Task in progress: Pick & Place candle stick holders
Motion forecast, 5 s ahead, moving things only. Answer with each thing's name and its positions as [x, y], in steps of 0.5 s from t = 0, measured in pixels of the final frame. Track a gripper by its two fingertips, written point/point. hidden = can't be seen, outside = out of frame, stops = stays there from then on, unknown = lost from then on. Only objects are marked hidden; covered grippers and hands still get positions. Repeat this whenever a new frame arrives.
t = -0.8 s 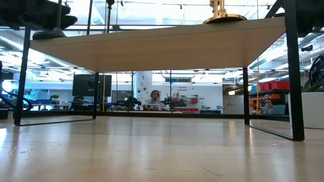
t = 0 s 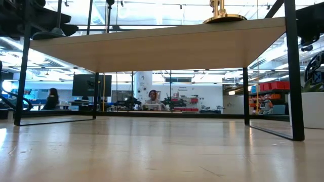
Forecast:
robot's left gripper: [78, 27]/[70, 19] [78, 25]/[71, 17] [78, 24]/[71, 16] [77, 25]/[69, 17] [76, 36]/[67, 29] [75, 43]/[67, 36] [77, 32]/[69, 23] stops
robot's right gripper: [294, 3]/[283, 15] outside/[279, 7] [264, 17]/[261, 22] [259, 28]/[256, 32] [256, 47]/[254, 50] [256, 50]/[254, 53] stops

